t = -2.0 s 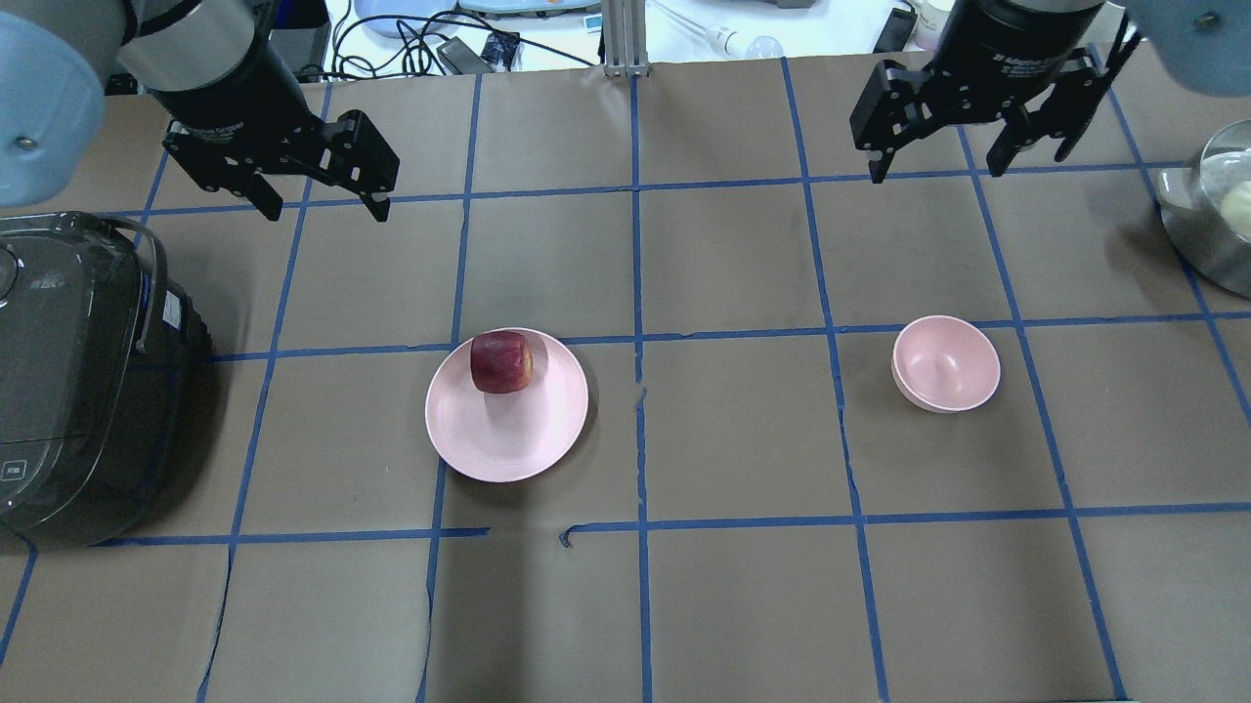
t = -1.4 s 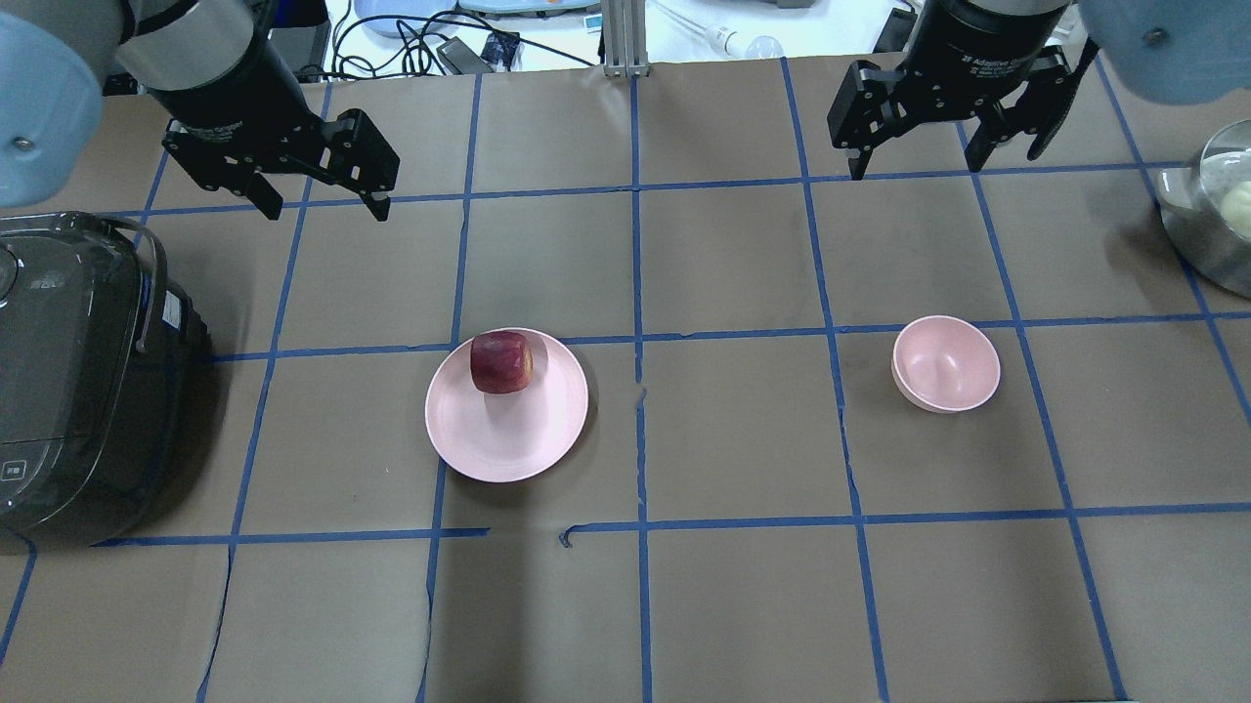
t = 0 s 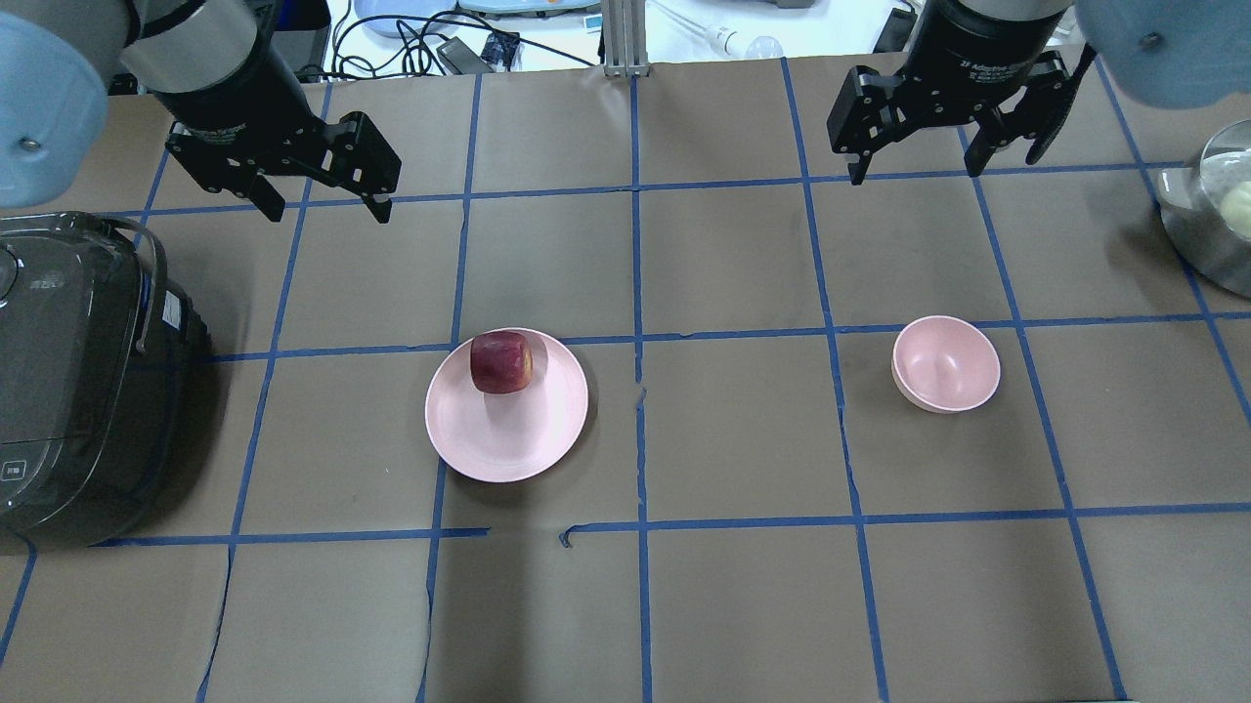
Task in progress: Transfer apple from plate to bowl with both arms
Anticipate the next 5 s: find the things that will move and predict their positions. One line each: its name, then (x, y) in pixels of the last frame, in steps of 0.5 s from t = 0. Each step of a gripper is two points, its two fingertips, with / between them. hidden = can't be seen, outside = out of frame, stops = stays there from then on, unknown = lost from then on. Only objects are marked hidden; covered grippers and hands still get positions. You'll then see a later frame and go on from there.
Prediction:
red apple: (502, 361) (502, 361) (502, 361) (502, 361) (502, 361) (502, 361) (508, 359) (544, 341) (579, 324) (612, 309) (610, 310)
small pink bowl: (946, 363) (946, 363) (946, 363) (946, 363) (946, 363) (946, 363) (943, 362) (922, 354) (901, 345) (867, 337) (792, 346)
robot's left gripper: (285, 215)/(384, 215) (285, 215)/(383, 215) (334, 232)/(422, 230) (418, 305)/(492, 302) (453, 330)/(523, 327) (476, 363)/(537, 363) (485, 357)/(534, 358) (534, 308)/(587, 308) (586, 312)/(641, 310) stops
robot's right gripper: (857, 176)/(964, 170) (858, 177)/(964, 171) (901, 167)/(1008, 163) (1066, 178)/(1169, 175) (1043, 238)/(1133, 237) (979, 305)/(1052, 306) (952, 350)/(1016, 350) (960, 364)/(1001, 364) (977, 368)/(982, 368) (907, 346)/(911, 346) (779, 359)/(783, 359)

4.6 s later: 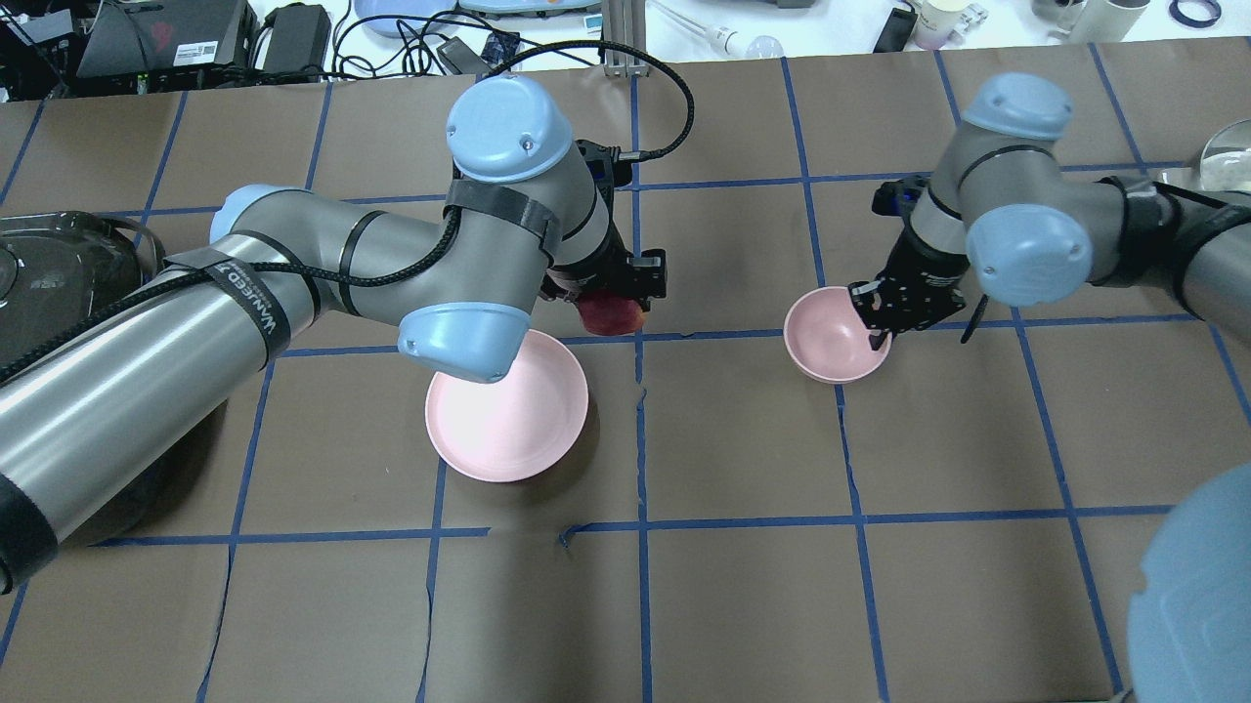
red apple: (612, 309) (610, 311) (609, 313) (627, 317) (672, 325) (711, 343) (731, 364) stops
small pink bowl: (837, 334) (781, 349) (729, 363) stops
robot's left gripper: (589, 304)/(645, 302) (586, 304)/(642, 303) (587, 310)/(643, 309) (602, 319)/(657, 312) (651, 325)/(705, 308) (687, 353)/(738, 336) (708, 371)/(759, 353) (708, 367)/(779, 344) (648, 321)/(724, 309) (488, 283)/(568, 284) (323, 209)/(418, 211)
robot's right gripper: (877, 344)/(882, 344) (773, 363)/(777, 363) (756, 369)/(785, 371) (772, 330)/(844, 335) (889, 291)/(963, 289) (944, 217)/(1032, 214) (1006, 122)/(1113, 117) (939, 132)/(1046, 124) (890, 156)/(997, 149) (894, 164)/(1000, 157) (890, 138)/(996, 134)

